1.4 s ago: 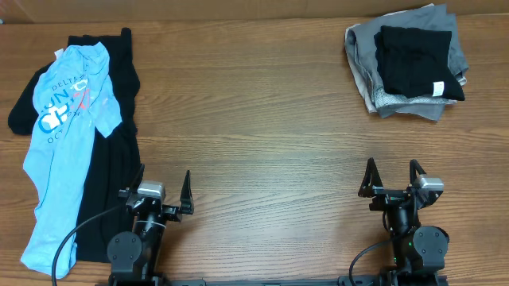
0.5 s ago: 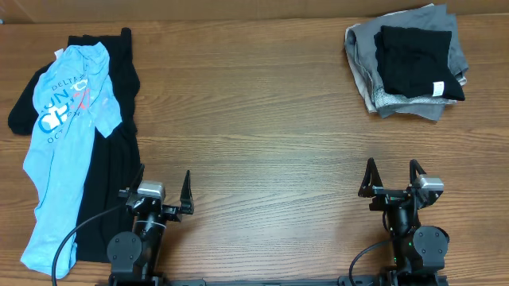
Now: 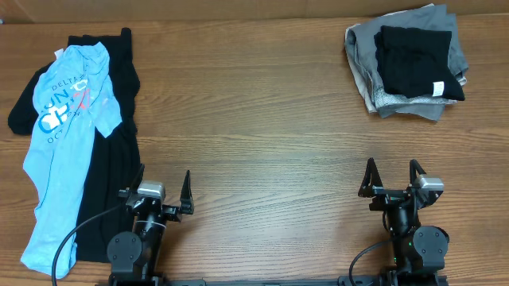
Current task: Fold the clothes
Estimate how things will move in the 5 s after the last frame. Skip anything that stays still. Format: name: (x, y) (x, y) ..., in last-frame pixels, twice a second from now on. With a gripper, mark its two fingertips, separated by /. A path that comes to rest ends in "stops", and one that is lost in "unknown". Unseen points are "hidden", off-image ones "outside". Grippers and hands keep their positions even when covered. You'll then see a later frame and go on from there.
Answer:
robot's left gripper: (145, 165)/(188, 171) (145, 165)/(188, 171) (145, 165)/(187, 171) (145, 165)/(188, 171) (145, 165)/(188, 171) (149, 165)/(191, 172) (151, 165)/(193, 174) (149, 157)/(192, 165) (147, 127)/(189, 133) (155, 105)/(195, 114) (128, 73)/(166, 75)
robot's right gripper: (370, 160)/(410, 161) (370, 160)/(410, 161) (370, 160)/(410, 161) (370, 160)/(410, 161) (370, 160)/(410, 161) (368, 158)/(408, 156) (359, 162)/(399, 153) (360, 162)/(399, 153) (364, 145)/(404, 139) (352, 106)/(389, 111) (325, 92)/(352, 94)

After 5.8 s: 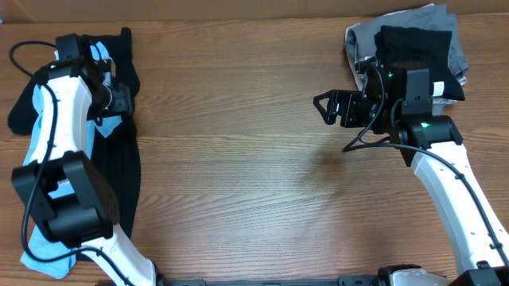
light blue printed T-shirt: (65, 145) (65, 145) (65, 145) (65, 147) (64, 151) (127, 153) (189, 156) (218, 154) (243, 156) (254, 161) (254, 161)
black T-shirt: (90, 137) (90, 137) (90, 137) (90, 137) (90, 137) (93, 132) (95, 127) (102, 126) (107, 125) stops
robot's left gripper: (108, 114)/(131, 109) (111, 127)/(128, 123) (115, 126)/(126, 123) (117, 117)/(117, 117) (118, 85)/(118, 85) (225, 70)/(225, 70) (338, 80)/(338, 80) (367, 72)/(367, 72) (409, 79)/(414, 83) (312, 62)/(352, 77) (162, 80)/(202, 74)
robot's right gripper: (315, 101)/(343, 102) (315, 101)/(343, 102) (316, 101)/(344, 101) (316, 101)/(344, 101) (320, 101)/(342, 102) (382, 99)/(405, 108) (414, 107)/(438, 124) (462, 113)/(485, 140) (462, 113)/(486, 141) (457, 114)/(481, 141) (432, 115)/(456, 137)

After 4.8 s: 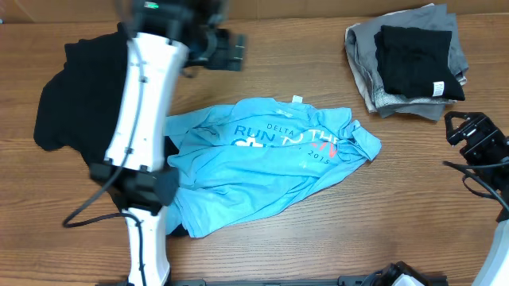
light blue printed T-shirt: (254, 161) (254, 161) (254, 161) (247, 160) (232, 156) (228, 155) (226, 156) (226, 156) (227, 149) (226, 144) (224, 140)
black T-shirt: (108, 125) (108, 125) (108, 125) (105, 123) (96, 118) stops
robot's left gripper: (195, 64)/(237, 63) (145, 116)/(182, 106) (139, 146)/(172, 134) (118, 142)/(151, 131) (108, 140)/(142, 130) (158, 78)/(193, 83) (205, 81)/(233, 93) (213, 99)/(222, 103) (217, 81)/(217, 81) (218, 30)/(218, 30) (229, 18)/(229, 18)
robot's right gripper: (446, 115)/(468, 140) (406, 115)/(432, 132) (386, 116)/(412, 133) (387, 115)/(412, 132) (387, 115)/(412, 132) (389, 115)/(416, 132) (391, 116)/(419, 133) (391, 116)/(420, 133) (391, 117)/(419, 134) (348, 120)/(376, 130) (299, 142)/(322, 146)

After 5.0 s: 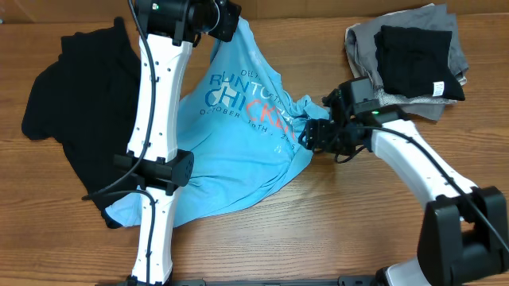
light blue printed T-shirt: (224, 140) (223, 137) (224, 137) (227, 133) (256, 110) (284, 87) (295, 97) (288, 106) (280, 106) (282, 115) (283, 117)
black T-shirt: (95, 117) (95, 117) (95, 117) (95, 117) (99, 121) (103, 125) stops
robot's left gripper: (229, 18)/(229, 18) (228, 16)/(229, 16) (228, 18)/(228, 19) (217, 8)/(217, 8) outside outside (110, 6)/(111, 6) (112, 4)/(112, 4) (152, 27)/(152, 27) (139, 51)/(182, 56) (101, 27)/(157, 23)
robot's right gripper: (299, 142)/(322, 146) (288, 156)/(305, 157) (304, 164)/(304, 164) (320, 167)/(320, 167) (353, 113)/(353, 113) (419, 66)/(420, 66) (498, 68)/(498, 68) (447, 23)/(447, 23) (349, 10)/(349, 10) (308, 28)/(342, 29) (343, 42)/(390, 49)

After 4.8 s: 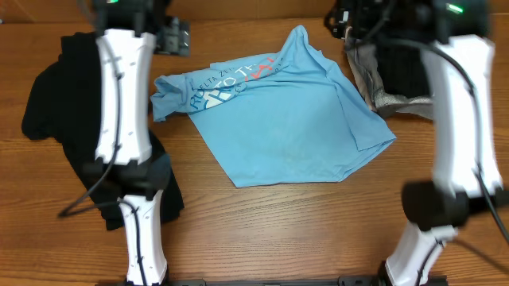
black T-shirt: (103, 126) (103, 126) (103, 126) (103, 126) (98, 125) (94, 124) (90, 123) stops
robot's left gripper: (130, 43)/(176, 44) (75, 34)/(142, 29) (123, 111)/(174, 109) (137, 153)/(176, 145) (140, 173)/(175, 163) (111, 176)/(142, 157) (97, 186)/(127, 164) (114, 112)/(152, 109) (155, 110)/(180, 115) (162, 112)/(174, 115) (161, 125)/(161, 125)
robot's right gripper: (329, 24)/(369, 31) (327, 69)/(376, 76) (327, 114)/(376, 123) (311, 117)/(356, 124) (309, 111)/(354, 118) (308, 110)/(353, 117) (308, 109)/(352, 114) (305, 102)/(350, 108) stops

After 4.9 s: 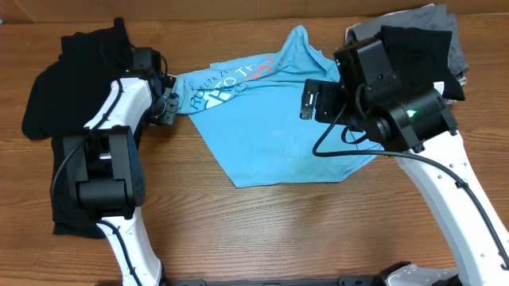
light blue printed T-shirt: (283, 117) (277, 113) (273, 109) (272, 107) (273, 108) (274, 109) (265, 126) (267, 147) (277, 149) (282, 145) (282, 145)
robot's left gripper: (162, 121)/(162, 121) (152, 60)/(153, 60) (149, 20)/(149, 20) (151, 20)/(151, 20) (145, 23)/(145, 23) (143, 24)/(143, 24) (123, 31)/(123, 31) (121, 72)/(121, 72) (153, 92)/(153, 92) (147, 88)/(173, 86) (143, 107)/(172, 104)
robot's right gripper: (304, 100)/(349, 106) (296, 132)/(338, 137) (291, 179)/(321, 183) (294, 185)/(318, 191) (313, 177)/(317, 179) (347, 176)/(347, 176) (387, 183)/(387, 183) (380, 166)/(380, 166) (360, 124)/(360, 124) (346, 106)/(367, 113) (352, 114)/(385, 124)

